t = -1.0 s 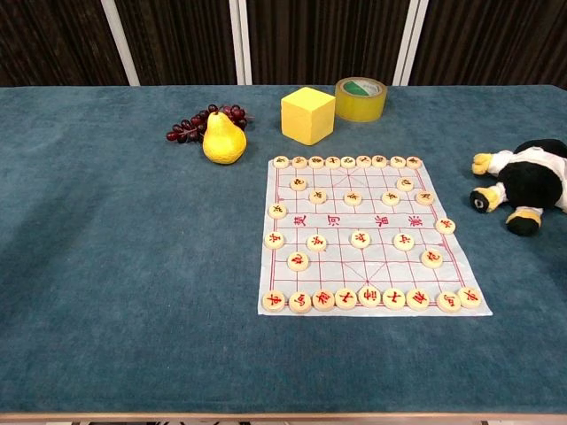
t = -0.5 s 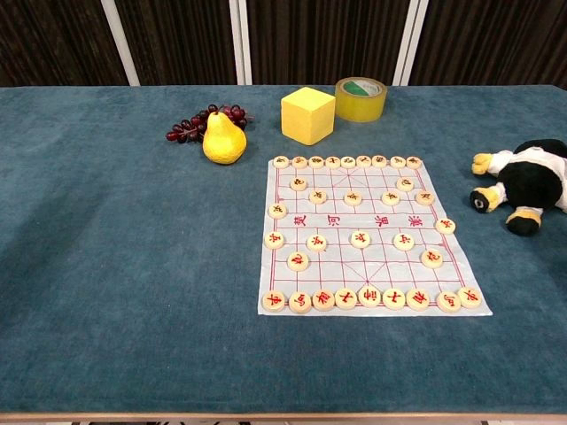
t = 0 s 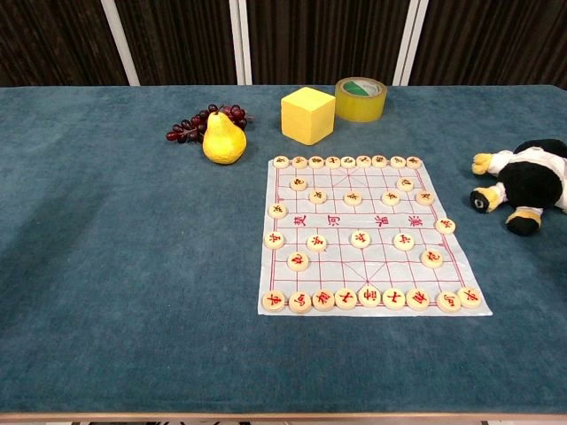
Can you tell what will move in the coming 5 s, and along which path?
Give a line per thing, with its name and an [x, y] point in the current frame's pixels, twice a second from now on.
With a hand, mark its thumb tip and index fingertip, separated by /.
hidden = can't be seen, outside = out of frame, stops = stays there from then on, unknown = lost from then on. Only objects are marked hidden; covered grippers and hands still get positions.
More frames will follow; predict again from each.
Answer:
round wooden chess piece with red soldier character: [404, 242] [404, 242] [404, 242] [404, 242] [404, 242] [404, 242] [404, 242] [404, 242] [404, 241] [402, 230] [402, 219]
black and silver robot hand: outside outside [484, 173]/[467, 128] [426, 228]/[413, 189] [410, 241]/[402, 208] [404, 249]/[396, 217] [401, 250]/[399, 224] [400, 252]/[399, 228] [402, 251]/[400, 230] [400, 238]/[399, 220] [399, 226]/[398, 210]

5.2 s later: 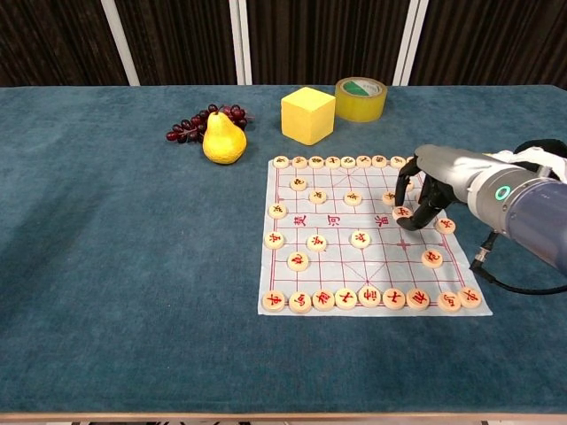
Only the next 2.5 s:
round wooden chess piece with red soldier character: [402, 214] [399, 223] [399, 220] [402, 224] stops
black and silver robot hand: [400, 221]/[399, 205] [396, 229]/[396, 213] [396, 228]/[396, 212] [399, 231]/[399, 215] [397, 225]/[395, 207] [405, 193]/[397, 158]

